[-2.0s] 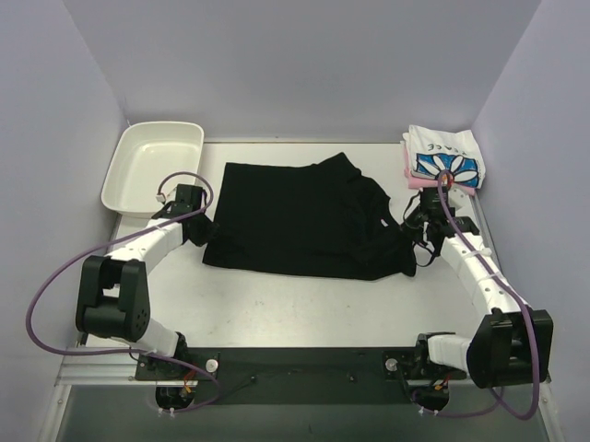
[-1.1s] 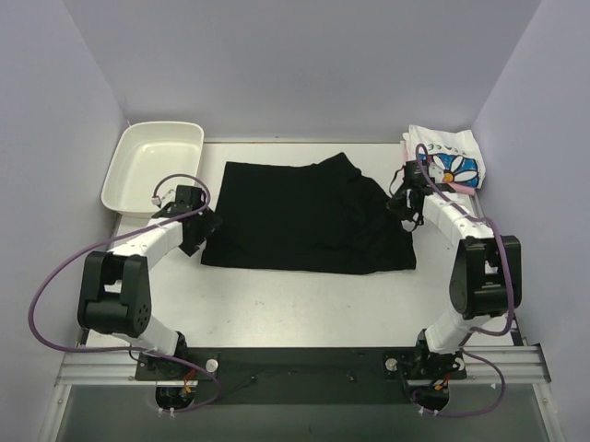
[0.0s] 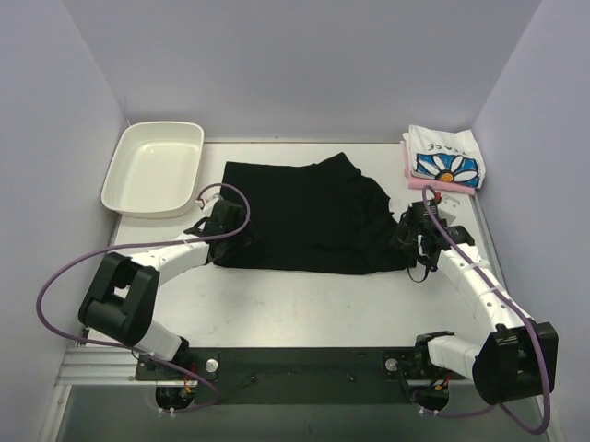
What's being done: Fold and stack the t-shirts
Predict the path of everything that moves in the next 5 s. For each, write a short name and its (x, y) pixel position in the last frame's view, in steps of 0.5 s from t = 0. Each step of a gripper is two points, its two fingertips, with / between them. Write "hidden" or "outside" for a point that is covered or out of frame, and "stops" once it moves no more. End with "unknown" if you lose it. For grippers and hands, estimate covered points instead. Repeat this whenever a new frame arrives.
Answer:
left gripper: (229, 262)/(254, 238) (243, 245)/(269, 221) (248, 245)/(274, 222) (250, 252)/(275, 229) (252, 259)/(276, 235) (250, 260)/(275, 237) (246, 266)/(269, 243) (243, 268)/(267, 246) (237, 271)/(261, 252) (230, 274)/(255, 256) (228, 275)/(252, 258)
right gripper: (390, 241)/(409, 258) (392, 244)/(410, 260) (394, 247)/(413, 264) (396, 251)/(416, 268) (399, 255)/(419, 272) (402, 257)/(423, 271) (405, 254)/(428, 269) (396, 247)/(429, 267) (354, 237)/(380, 251) (343, 244)/(366, 257) (344, 249)/(365, 261)

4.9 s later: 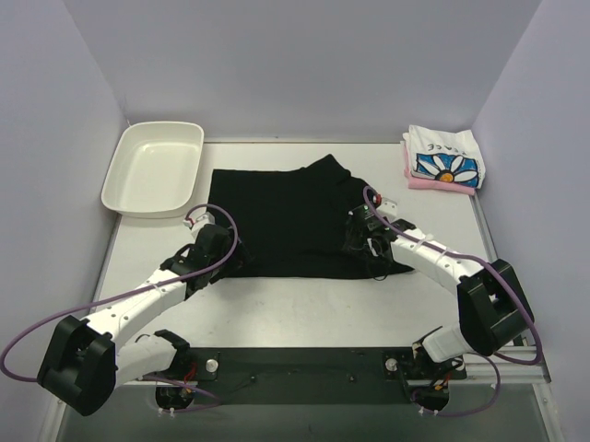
right gripper: (344, 249)/(365, 261) (346, 251)/(366, 262) (348, 251)/(362, 260) (347, 247)/(355, 254) (339, 232)/(346, 236) (330, 217)/(340, 224) (341, 230)/(363, 244) (346, 245)/(366, 257) (345, 249)/(360, 258) (342, 248)/(352, 254) (327, 225)/(336, 231)

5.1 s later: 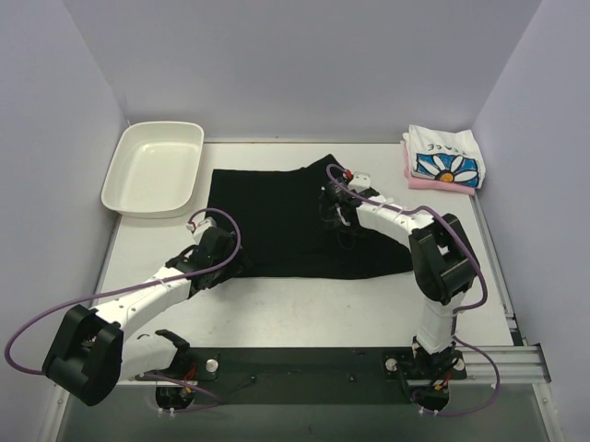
black t-shirt: (298, 224) (298, 224) (298, 224) (299, 226) (299, 231) (300, 252) (303, 265) stops
left gripper: (229, 276)/(253, 262) (230, 266)/(254, 249) (232, 268)/(259, 252) (230, 269)/(257, 254) (228, 276)/(254, 260) (226, 305)/(251, 289) (232, 308)/(258, 290) (234, 260)/(261, 240) (229, 234)/(260, 214) stops
right gripper: (322, 217)/(331, 224) (352, 230)/(373, 244) (369, 245)/(390, 259) (363, 255)/(384, 268) (358, 269)/(379, 280) (365, 294)/(385, 305) (368, 290)/(390, 303) (355, 224)/(380, 240) (335, 169)/(362, 184) (316, 167)/(345, 182) (309, 176)/(341, 191)

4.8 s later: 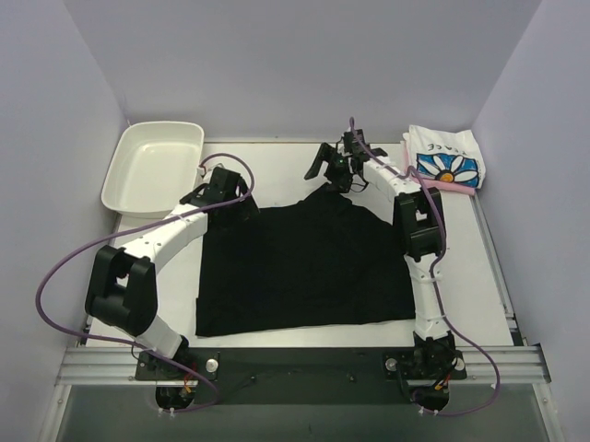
left gripper: (229, 232)/(260, 214) (227, 233)/(259, 214) (225, 234)/(257, 216) (222, 234)/(254, 216) (217, 235)/(250, 215) (214, 237)/(249, 215) (211, 239)/(247, 215) (209, 246)/(246, 222) (202, 245)/(240, 217) (188, 219)/(225, 194) (194, 227)/(228, 207)
right gripper: (306, 178)/(338, 192) (314, 175)/(344, 190) (339, 167)/(369, 186) (364, 166)/(393, 183) (376, 167)/(402, 181) (374, 169)/(394, 181) (372, 171)/(386, 180) (373, 175)/(378, 179) (371, 178)/(376, 181) (363, 180)/(368, 183) (365, 177)/(370, 180)

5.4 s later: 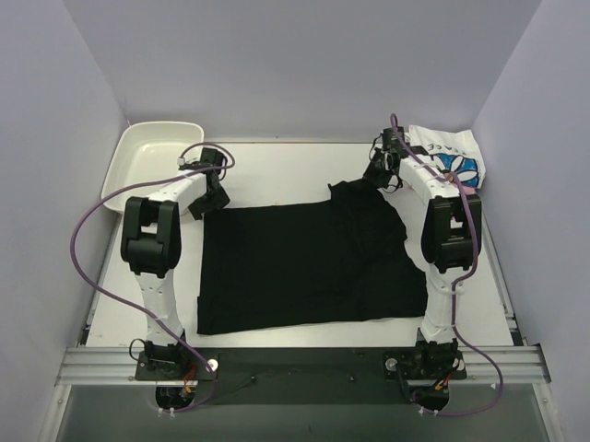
black t-shirt: (307, 262) (307, 261) (306, 261) (306, 261) (306, 267) (309, 279) (312, 283) stops
left gripper: (196, 220)/(230, 201) (201, 219)/(224, 206) (205, 219)/(218, 211) (206, 220)/(211, 218) (200, 234)/(204, 230) (203, 250)/(207, 247) (207, 262)/(214, 256) (203, 271)/(219, 258) (199, 280)/(224, 260) (226, 267)/(253, 249) (234, 265)/(262, 248)
right gripper: (365, 180)/(370, 182) (367, 180)/(372, 183) (369, 181)/(374, 184) (376, 184)/(380, 187) (398, 204)/(401, 208) (412, 233)/(416, 237) (414, 250)/(420, 255) (408, 254)/(423, 265) (403, 259)/(425, 274) (375, 240)/(400, 253) (366, 245)/(392, 256)

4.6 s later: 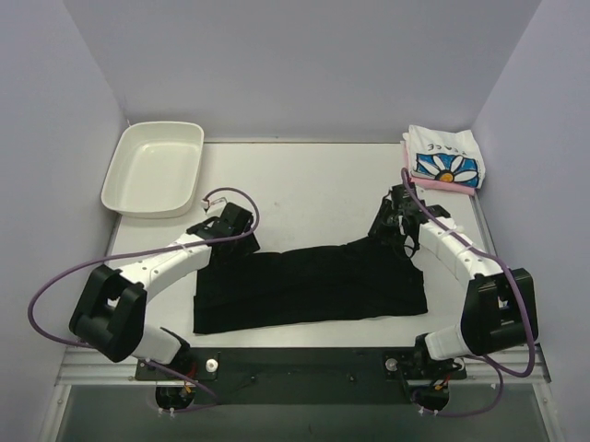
right gripper: (369, 236)/(395, 249) (366, 247)/(391, 259) (364, 254)/(387, 263) (365, 256)/(381, 264) (362, 269)/(373, 274) (352, 290)/(364, 297) (350, 288)/(365, 299) (361, 266)/(377, 277) (368, 275)/(385, 284) (365, 291)/(382, 299) (362, 305)/(378, 314)

